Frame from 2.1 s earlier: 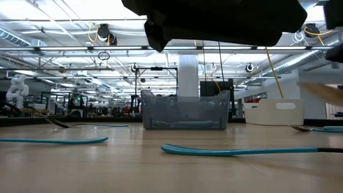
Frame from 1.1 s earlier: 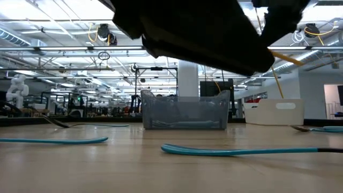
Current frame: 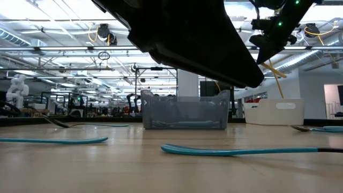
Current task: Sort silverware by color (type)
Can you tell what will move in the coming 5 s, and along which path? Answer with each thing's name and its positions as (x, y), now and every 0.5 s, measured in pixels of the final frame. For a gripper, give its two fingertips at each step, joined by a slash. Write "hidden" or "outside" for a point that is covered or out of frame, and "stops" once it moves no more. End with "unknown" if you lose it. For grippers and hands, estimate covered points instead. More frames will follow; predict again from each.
wooden utensil: (270, 68) (272, 76) (275, 85) (275, 93) (276, 99) (277, 104) hidden hidden hidden hidden hidden
robot's left gripper: (249, 81)/(259, 79) (238, 88)/(247, 88) (239, 88)/(248, 87) (238, 89)/(246, 89) (237, 89)/(246, 89) (237, 89)/(246, 89) (237, 89)/(246, 89) (237, 89)/(246, 89) (180, 47)/(183, 47) (143, 62)/(144, 64) (145, 51)/(147, 52)
robot's right gripper: (259, 63)/(260, 63) (261, 69)/(263, 68) (263, 82)/(264, 82) (263, 92)/(264, 91) (265, 98)/(266, 98) (271, 104)/(272, 103) (270, 106)/(273, 104) (260, 85)/(264, 84) (255, 87)/(256, 89) (257, 72)/(254, 74) (272, 74)/(268, 76)

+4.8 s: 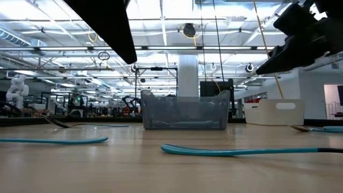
spoon with grey-blue handle: (326, 129) (326, 129) (326, 129) (326, 129) (325, 129) (318, 124) (303, 105) (289, 79) (274, 55) (259, 32) (248, 33)
robot's left gripper: (136, 63)/(136, 64) (183, 45)/(187, 45) (223, 62)/(232, 60) (220, 51)/(230, 45) (221, 51)/(230, 45) (223, 54)/(233, 49) (222, 53)/(232, 47) (218, 55)/(228, 49) (168, 78)/(170, 79) (183, 75)/(187, 76) (204, 63)/(211, 62)
robot's right gripper: (262, 71)/(259, 72) (294, 84)/(289, 86) (332, 102)/(322, 98) outside outside outside (327, 109)/(326, 109) (302, 88)/(300, 88) (285, 67)/(283, 68) (269, 46)/(267, 47) (257, 47)/(256, 48)

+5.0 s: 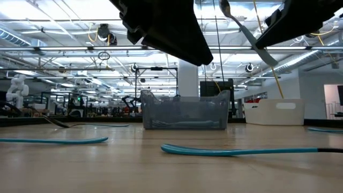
spoon with grey-blue handle: (248, 33) (236, 32) (219, 25) (204, 26) (197, 52) (190, 78) (186, 106) (186, 124) stops
robot's left gripper: (204, 63)/(211, 62) (137, 87)/(138, 91) (126, 83)/(126, 87) (168, 81)/(170, 83) (170, 97)/(175, 97) (154, 115)/(156, 118) (152, 116)/(155, 119) (142, 116)/(145, 119) (109, 86)/(110, 86) (18, 107)/(14, 108) outside
robot's right gripper: (257, 47)/(256, 48) (244, 44)/(243, 45) (220, 26)/(220, 27) (208, 33)/(208, 34) (197, 79)/(198, 79) (194, 97)/(194, 97) (196, 108)/(196, 107) (192, 89)/(193, 88) (228, 50)/(224, 53) (295, 39)/(282, 44) outside/(330, 55)

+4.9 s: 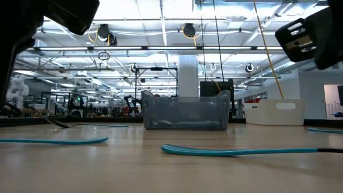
robot's left gripper: outside outside (3, 116)/outside (20, 112)/(16, 123) (17, 111)/(11, 125) outside outside (5, 143)/(1, 148) (23, 145)/(18, 151) (6, 139)/outside outside
robot's right gripper: (342, 58)/(321, 64) outside outside outside outside outside outside outside outside outside outside

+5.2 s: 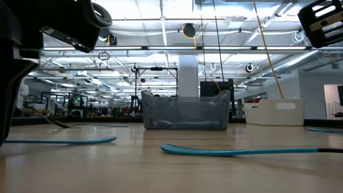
teal-handled utensil: (30, 142) (29, 143) (29, 125) (28, 67) (32, 15) hidden hidden (0, 0) hidden hidden hidden

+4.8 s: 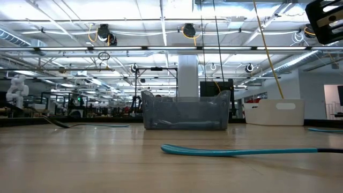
robot's left gripper: outside outside outside outside (36, 20)/(39, 17) (135, 7)/(141, 1) (158, 9)/(165, 2) outside outside (180, 14)/(190, 5) (182, 15)/(191, 6)
robot's right gripper: outside outside outside outside outside outside outside outside outside outside/(313, 151) (332, 165)/(327, 163)

